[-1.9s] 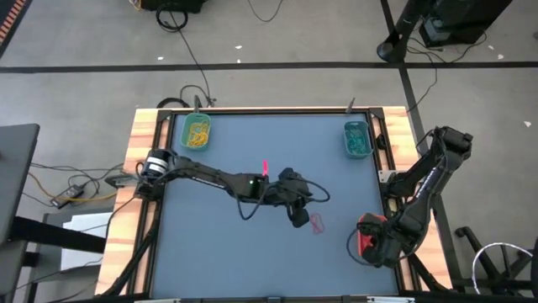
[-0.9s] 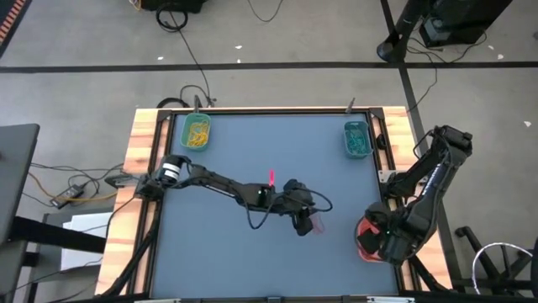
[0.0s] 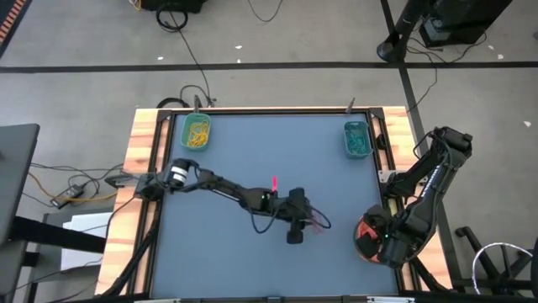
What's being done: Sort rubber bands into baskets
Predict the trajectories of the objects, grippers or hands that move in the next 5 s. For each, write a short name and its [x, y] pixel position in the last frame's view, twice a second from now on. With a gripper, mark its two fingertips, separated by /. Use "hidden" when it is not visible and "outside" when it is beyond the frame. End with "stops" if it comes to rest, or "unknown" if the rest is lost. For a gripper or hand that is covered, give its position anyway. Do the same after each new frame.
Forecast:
red rubber band: [317, 223] [317, 223] [315, 223] [338, 240] [335, 245] [344, 244] [360, 239] [368, 236] hidden hidden [369, 239]
robot's left gripper: [314, 217]/[314, 224] [316, 220]/[315, 226] [309, 225]/[309, 225] [334, 242]/[334, 242] [330, 244]/[330, 244] [330, 243]/[329, 244] [313, 223]/[313, 231] [312, 221]/[313, 229] [314, 221]/[315, 229] [306, 198]/[307, 207] [295, 174]/[297, 184]
robot's right gripper: [366, 242]/[381, 233] [366, 245]/[380, 236] [366, 245]/[379, 235] [341, 256]/[347, 242] [331, 250]/[335, 239] [337, 243]/[337, 243] [369, 231]/[369, 231] [391, 244]/[391, 244] [375, 244]/[377, 242] [370, 243]/[382, 232] [377, 259]/[389, 247]

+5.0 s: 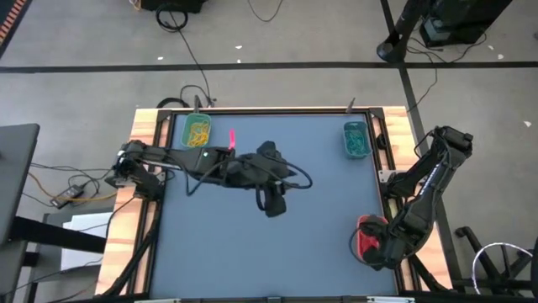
robot's left gripper: [295, 174]/[297, 184] [299, 185]/[300, 195] [285, 180]/[286, 188] [240, 169]/[240, 175] [217, 172]/[217, 174] [217, 178]/[217, 178] [219, 187]/[219, 188] [214, 180]/[214, 181] [207, 181]/[207, 181] stops
robot's right gripper: [377, 259]/[389, 247] [353, 223]/[367, 214] [316, 211]/[322, 201] [284, 192]/[284, 191] [300, 169]/[300, 169] [320, 171]/[319, 171] [325, 173]/[325, 172] [330, 167]/[330, 167] [336, 169]/[336, 168] [338, 172]/[338, 172] [338, 179]/[338, 179]

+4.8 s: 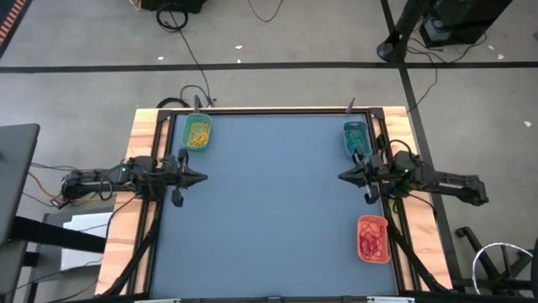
robot's right gripper: [338, 177]/[338, 177] [337, 179]/[337, 179] [337, 179]/[337, 179] [336, 175]/[336, 175] [335, 167]/[335, 165] stops

